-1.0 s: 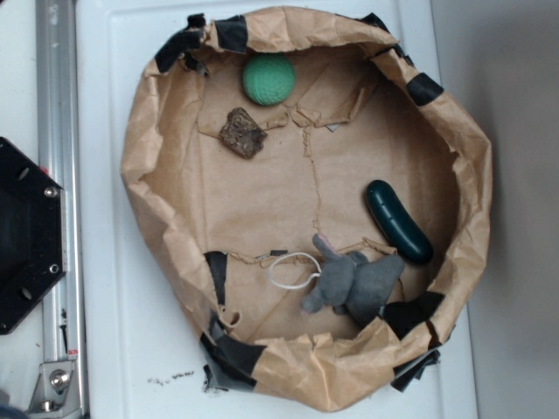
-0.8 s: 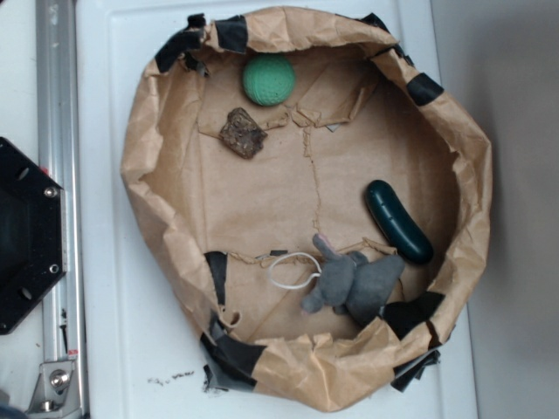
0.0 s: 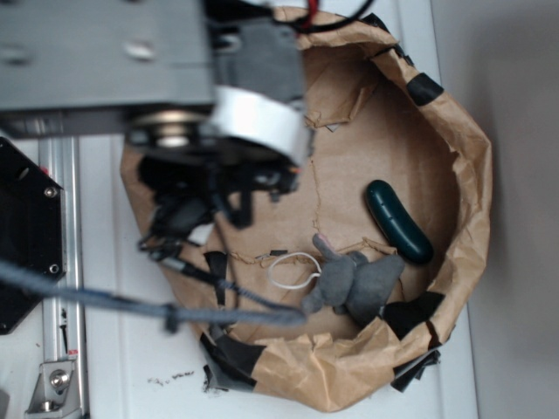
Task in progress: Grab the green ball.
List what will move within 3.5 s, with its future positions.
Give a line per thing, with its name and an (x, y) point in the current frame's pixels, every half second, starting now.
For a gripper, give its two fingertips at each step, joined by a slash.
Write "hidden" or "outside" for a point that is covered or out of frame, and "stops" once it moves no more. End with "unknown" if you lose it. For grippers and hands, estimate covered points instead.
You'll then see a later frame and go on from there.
green dimpled ball: hidden hidden hidden hidden hidden hidden (286, 100) (285, 137)
brown rough rock: hidden hidden hidden hidden hidden (266, 144) (267, 154) (267, 159)
black robot gripper: (188, 205)/(205, 100) (252, 204)/(271, 115) (223, 157)/(249, 79) (226, 120)/(258, 56) (240, 109)/(271, 52) (255, 105)/(278, 58) (270, 116)/(291, 71) (277, 162)/(296, 112)

